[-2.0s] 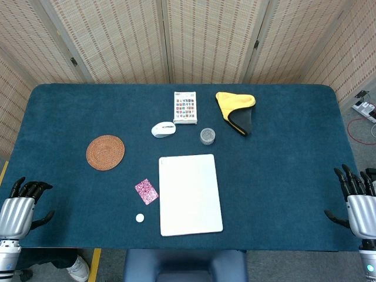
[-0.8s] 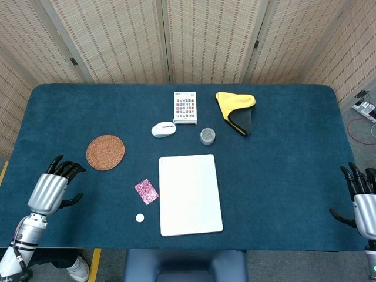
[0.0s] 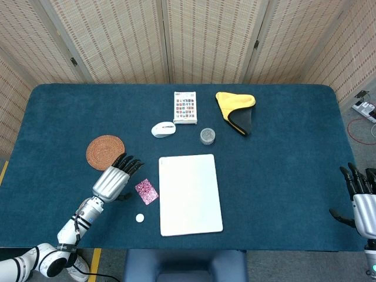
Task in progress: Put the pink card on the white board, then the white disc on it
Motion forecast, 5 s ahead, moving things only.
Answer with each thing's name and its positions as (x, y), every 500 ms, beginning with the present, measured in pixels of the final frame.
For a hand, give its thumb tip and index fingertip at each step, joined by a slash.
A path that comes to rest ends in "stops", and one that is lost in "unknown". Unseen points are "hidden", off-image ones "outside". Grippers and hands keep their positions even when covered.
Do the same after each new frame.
pink patterned card: (147, 192) (147, 192) (147, 192) (147, 192) (143, 186) (138, 179) (137, 178) (137, 178) (137, 178) (138, 179) (146, 179)
left robot hand: (130, 194)/(144, 164) (146, 203)/(166, 173) (151, 205)/(169, 175) (152, 204)/(168, 175) (146, 198)/(157, 166) (135, 192)/(143, 162) (135, 191)/(142, 163) (136, 191)/(142, 165) (136, 191)/(141, 165) (136, 191)/(142, 166) (142, 191)/(151, 166)
right robot hand: (330, 210)/(341, 167) (330, 211)/(341, 169) (332, 212)/(343, 170) (333, 213)/(345, 171) (333, 213)/(345, 170) (333, 213)/(344, 170) (334, 213)/(347, 171) stops

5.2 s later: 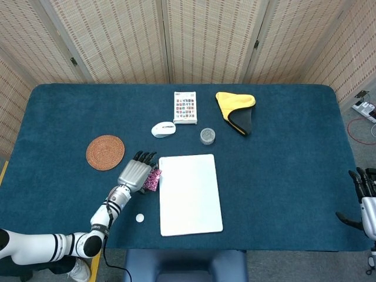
pink patterned card: (152, 179) (172, 186) (175, 189) stops
small white disc: (140, 218) (140, 218) (140, 218) (140, 218) (140, 218) (140, 218) (140, 218) (140, 217) (144, 206) (163, 197) (178, 192)
left robot hand: (146, 190)/(157, 166) (165, 197)/(178, 172) (162, 201)/(177, 176) (147, 205)/(161, 183) (139, 219)/(152, 201) (138, 222)/(150, 206) (139, 222)/(149, 207) (139, 221)/(149, 206) (143, 211)/(152, 196) (161, 202)/(171, 187) (177, 198)/(186, 181)

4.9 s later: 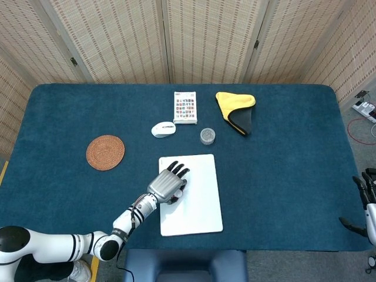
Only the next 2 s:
left robot hand: (177, 199)/(186, 182) (176, 195)/(186, 177) (154, 180)/(161, 153) (96, 183)/(94, 156) (76, 200)/(72, 172)
right robot hand: (340, 219)/(353, 177) (342, 218)/(357, 177) (344, 216)/(359, 175) (338, 216)/(350, 175) (330, 219)/(342, 178)

